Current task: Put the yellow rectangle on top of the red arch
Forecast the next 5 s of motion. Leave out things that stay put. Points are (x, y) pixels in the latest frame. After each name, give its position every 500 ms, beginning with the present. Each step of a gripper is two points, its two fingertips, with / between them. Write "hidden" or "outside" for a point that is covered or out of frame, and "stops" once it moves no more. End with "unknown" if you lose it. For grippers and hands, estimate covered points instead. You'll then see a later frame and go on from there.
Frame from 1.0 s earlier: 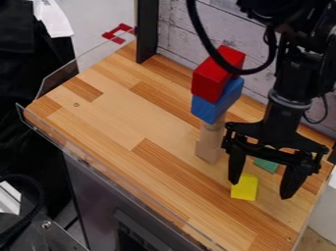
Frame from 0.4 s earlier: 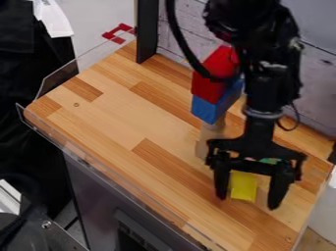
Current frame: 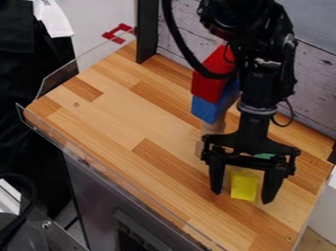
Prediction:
yellow block: (245, 187) (245, 187) (246, 187) (251, 185) (263, 150) (275, 84) (243, 70) (216, 64) (217, 57) stops
black robot gripper: (216, 193)/(266, 203) (220, 192)/(267, 204) (224, 194)/(265, 203) (234, 193)/(266, 200) (243, 154)/(278, 166) (252, 90)/(291, 103) (220, 78)/(259, 89) (195, 71)/(232, 83) (195, 60)/(234, 72) (191, 54)/(235, 68) (187, 48)/(236, 63)

